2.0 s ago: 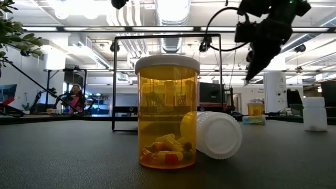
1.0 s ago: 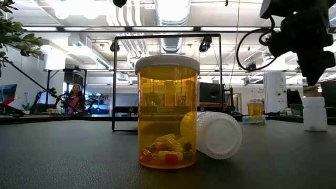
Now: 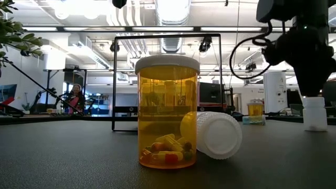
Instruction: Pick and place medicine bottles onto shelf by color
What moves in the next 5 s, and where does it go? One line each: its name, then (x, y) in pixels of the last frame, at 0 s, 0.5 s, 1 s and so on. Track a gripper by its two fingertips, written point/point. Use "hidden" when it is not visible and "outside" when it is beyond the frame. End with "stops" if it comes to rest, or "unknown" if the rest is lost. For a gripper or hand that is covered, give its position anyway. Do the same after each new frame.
white plastic medicine bottle: (314, 114) (309, 100) (304, 85) (268, 59) (225, 31) (198, 13) (194, 11) (192, 10) (192, 10) (174, 16) (155, 28)
robot's left gripper: outside outside outside outside outside (184, 9)/(189, 0) (187, 14)/(191, 8) (188, 13)/(191, 9) (188, 13)/(191, 9) (168, 17)/(170, 13) (149, 32)/(152, 29)
robot's right gripper: (303, 93)/(309, 98) (309, 103)/(312, 105) (305, 81)/(307, 85) (243, 25)/(247, 32) (211, 10)/(215, 17) (190, 3)/(193, 10) (189, 3)/(192, 9) (189, 2)/(192, 9) outside outside (230, 2)/(234, 8)

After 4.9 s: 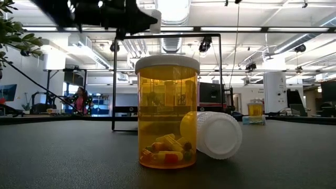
white plastic medicine bottle: (155, 22) (156, 53) (156, 84) (156, 92) (156, 94) (157, 94) stops
robot's left gripper: (153, 24)/(155, 21) (148, 64)/(151, 62) (152, 88)/(155, 86) (148, 94)/(151, 92) (149, 95)/(152, 94) (149, 97)/(152, 96) (150, 100)/(152, 98) (153, 101)/(156, 100) (151, 103)/(156, 101) (150, 94)/(155, 90) (151, 57)/(155, 52)
robot's right gripper: outside/(234, 4) (229, 13)/(234, 18) (238, 25)/(242, 28) (244, 30)/(250, 31) (243, 33)/(249, 33) stops

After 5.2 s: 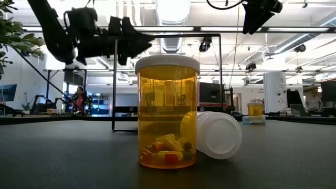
translucent blue medicine bottle: (254, 120) (254, 120) (254, 120) (254, 120) (254, 120) (254, 120) (254, 120) (254, 120) (254, 120) (255, 107) (248, 72)
robot's left gripper: (150, 44)/(152, 38) (146, 20)/(147, 12) (141, 3)/outside outside outside outside outside outside outside outside (144, 2)/outside
robot's right gripper: (242, 33)/(248, 34) (243, 33)/(248, 34) (230, 27)/(237, 29) (238, 34)/(244, 35) (254, 66)/(261, 68) (258, 93)/(268, 95) (254, 109)/(262, 109) (257, 122)/(264, 121) (258, 125)/(262, 124) (261, 114)/(265, 115) (250, 74)/(254, 76)

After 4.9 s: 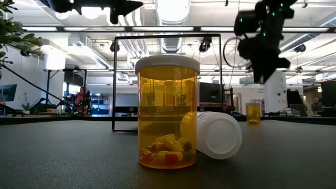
translucent blue medicine bottle: (251, 80) (238, 39) (222, 24) (206, 9) (198, 6) (197, 2) (197, 1) hidden hidden hidden hidden
robot's left gripper: (142, 2)/outside (164, 12)/(167, 3) (180, 1)/outside outside (191, 1)/outside (192, 4)/outside (193, 1)/outside outside outside outside outside
robot's right gripper: (254, 81)/(258, 84) (232, 42)/(236, 46) (222, 21)/(225, 27) (208, 8)/(210, 16) (201, 6)/(203, 13) outside/(202, 8) outside/(203, 7) outside/(205, 7) outside outside outside

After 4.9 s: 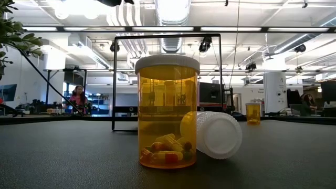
translucent blue medicine bottle: hidden hidden (217, 103) (273, 121) (291, 121) (289, 121) (289, 121) (289, 121) (289, 122) (290, 122) (279, 107)
robot's left gripper: outside outside outside outside outside (177, 1)/outside (166, 13)/(171, 10) (160, 16)/(164, 14) stops
robot's right gripper: outside outside outside outside/(215, 2) (245, 17)/(251, 28) (262, 63)/(278, 70) (276, 98)/(296, 101) (271, 115)/(291, 117) (276, 123)/(297, 125) (278, 127)/(293, 127) (277, 121)/(285, 122)

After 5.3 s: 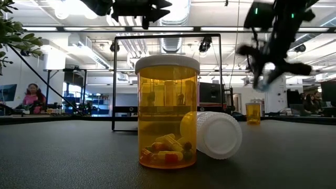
translucent blue medicine bottle: (261, 85) (222, 23) (209, 3) hidden hidden hidden hidden (183, 9) (182, 8) (183, 8) (185, 7)
robot's left gripper: (169, 11)/(171, 4) (180, 5)/outside (185, 4)/outside outside outside outside outside (184, 15)/(185, 10) (180, 16)/(179, 10) (184, 14)/(184, 8) (184, 14)/(184, 8)
robot's right gripper: (252, 87)/(258, 89) (215, 16)/(218, 19) outside/(195, 3) outside outside outside outside outside outside/(205, 7) outside/(191, 14) outside/(185, 11)

